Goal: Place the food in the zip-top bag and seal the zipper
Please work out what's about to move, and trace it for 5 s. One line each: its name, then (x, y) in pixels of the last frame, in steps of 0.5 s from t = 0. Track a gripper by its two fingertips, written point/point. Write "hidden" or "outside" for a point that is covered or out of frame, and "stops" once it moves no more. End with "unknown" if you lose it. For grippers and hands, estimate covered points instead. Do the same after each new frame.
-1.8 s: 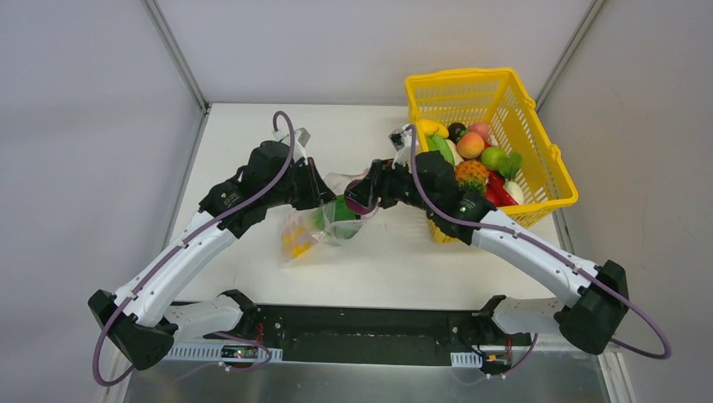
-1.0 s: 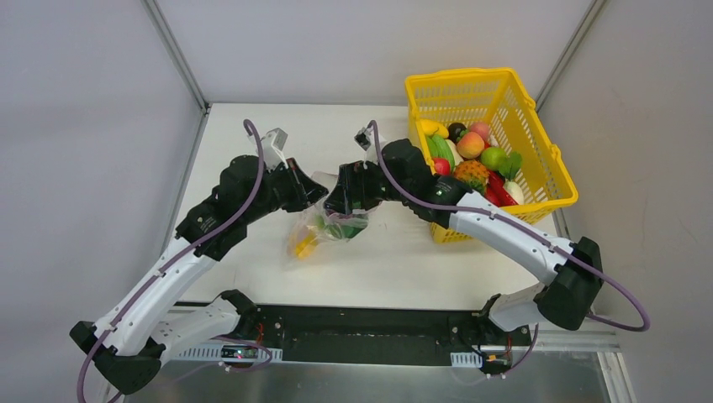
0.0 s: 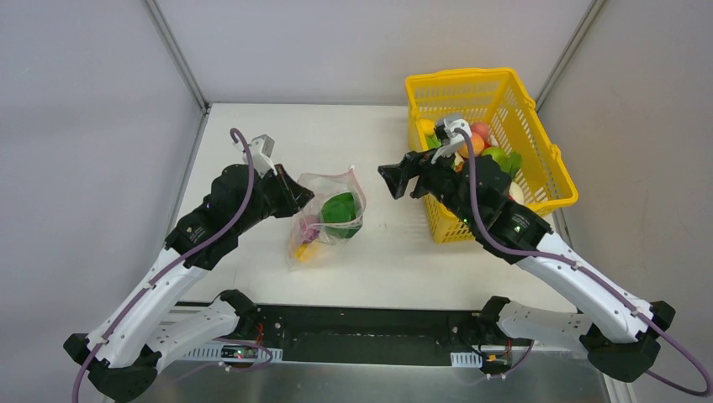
purple onion: (309, 229) (307, 229) (306, 230) (306, 230) (304, 230) (302, 230) (300, 229) (297, 228) (294, 227) stops
toy pineapple: (470, 181) (470, 181) (470, 181) (470, 181) (470, 178) (472, 154) (475, 141) (478, 137) (482, 133) (486, 130) hidden
dark green pepper: (340, 215) (339, 216) (339, 217) (340, 219) (338, 221) (336, 221) (333, 222) (331, 222) stops
small yellow toy food: (303, 252) (303, 252) (303, 252) (302, 252) (299, 251) (296, 251) (292, 249) (289, 247) (286, 246) stops
robot's right gripper: (380, 166)/(406, 156) (462, 133)/(499, 142) (460, 156)/(488, 169) (456, 176)/(488, 187) (462, 178)/(491, 187) (462, 157)/(485, 165) (477, 115)/(505, 124) (455, 130)/(482, 140) (433, 152)/(453, 164) (436, 156)/(449, 163) (433, 159)/(455, 170)

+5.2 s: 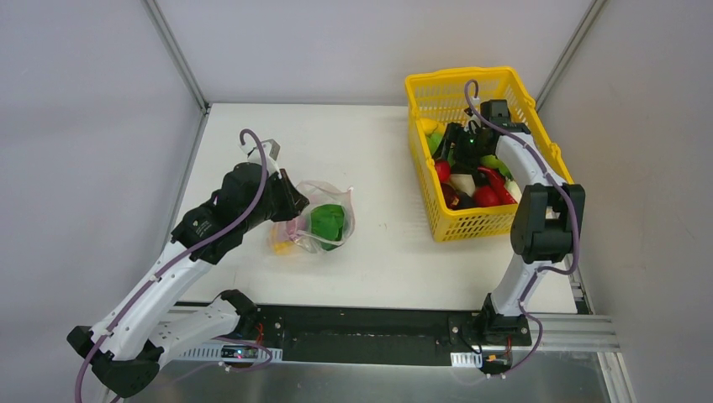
bright red apple: (440, 170) (448, 169) (437, 158) (427, 146) (366, 188) (341, 201) (332, 208) (322, 219) (313, 231) (304, 239) (302, 240)
robot's right gripper: (430, 163)/(448, 171) (441, 161)/(460, 168) (454, 143)/(474, 152) (433, 138)/(445, 143) (367, 188)/(377, 179) (334, 210)/(347, 196) (327, 197)/(343, 184) (325, 210)/(342, 189) (363, 168)/(393, 151) (450, 131)/(471, 137) (442, 142)/(458, 149)

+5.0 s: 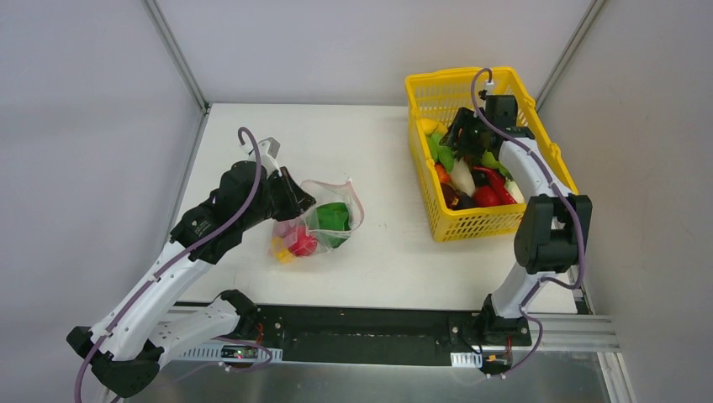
light green cucumber: (442, 151) (442, 149) (444, 153) (445, 154) (449, 150) (450, 141) (414, 159) (373, 201) (345, 218) (338, 218) (334, 217)
robot's right gripper: (442, 142)/(458, 149) (440, 149)/(452, 153) (446, 155)/(454, 157) (440, 164)/(457, 169) (445, 159)/(455, 163) (450, 153)/(460, 157) (406, 183)/(412, 180) (373, 230)/(378, 222) (361, 232)/(369, 223) (346, 227)/(356, 218) (332, 223)/(344, 211)

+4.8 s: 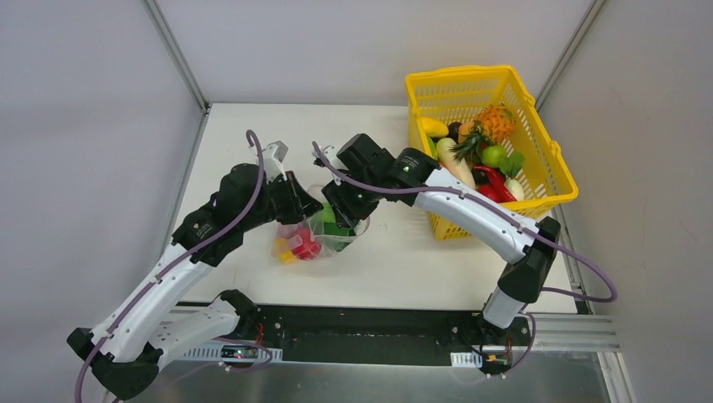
light green cucumber: (335, 216) (333, 219) (330, 222) (328, 225) stops
robot's right gripper: (339, 225)/(349, 214) (330, 226)/(340, 215) (335, 231)/(345, 219) (415, 145)/(433, 141) (461, 154)/(483, 164) (444, 177)/(464, 187) (437, 185)/(460, 193) (438, 188)/(459, 195) (443, 185)/(457, 190) (441, 178)/(465, 186) (438, 191)/(457, 197)

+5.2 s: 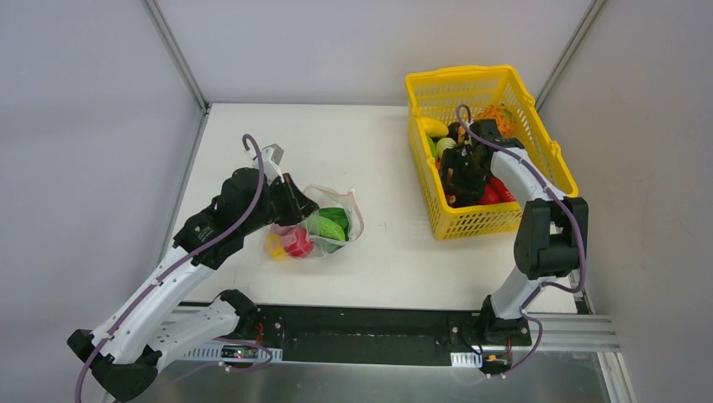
dark red apple: (453, 193) (455, 186) (459, 175) (468, 181) (468, 184) (476, 164) (445, 143) (410, 163) (375, 183) (340, 203) (334, 206)
small yellow toy food: (274, 246) (274, 246) (274, 246) (274, 246) (274, 246) (274, 246) (274, 246) (277, 248) (279, 250) (282, 252) (288, 256)
robot's right gripper: (435, 191)/(459, 199) (438, 195)/(455, 200) (449, 174)/(467, 180) (460, 181)/(478, 188) (458, 186)/(477, 193) (464, 164)/(483, 171) (435, 160)/(448, 161) (383, 215)/(390, 206) (349, 234)/(359, 223) (344, 221)/(358, 211) (334, 226)/(350, 213)

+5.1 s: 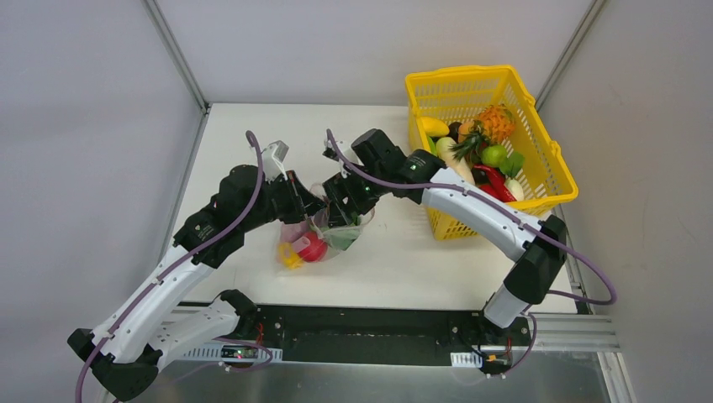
clear zip-top bag: (323, 224) (325, 221) (325, 220) (323, 221) (318, 224) (312, 227) stops
purple onion: (293, 234) (298, 235) (299, 235) (296, 235) (289, 236) (282, 236) (276, 233) stops
bright red apple: (311, 246) (316, 247) (317, 247) (313, 247) (307, 249) (300, 252) (293, 249) stops
light green cucumber: (332, 223) (333, 222) (332, 222) (327, 225) (321, 230) (316, 235) (311, 236) stops
dark red apple: (332, 207) (327, 202) (324, 200) (321, 201) (319, 204) (318, 208) (316, 209) stops
dark green pepper: (343, 228) (345, 223) (344, 219) (341, 218) (337, 221) (333, 224) (330, 224) stops
small yellow toy food: (290, 257) (297, 260) (300, 260) (296, 261) (288, 262) (280, 263) (272, 258) stops
robot's left gripper: (327, 203)/(327, 203) (318, 198)/(318, 198) (319, 198)/(319, 198) (303, 200)/(303, 200) (281, 199)/(281, 199) (294, 207)/(294, 207) (305, 204)/(305, 204) (311, 206)/(311, 206) stops
robot's right gripper: (330, 224)/(346, 211) (346, 211)/(361, 196) (347, 192)/(361, 186) (349, 183)/(349, 183) (325, 180)/(325, 180) (343, 175)/(368, 165) (462, 143)/(492, 152) (449, 184)/(475, 192) (442, 202)/(465, 208) (434, 211)/(456, 216) (417, 217)/(434, 219)

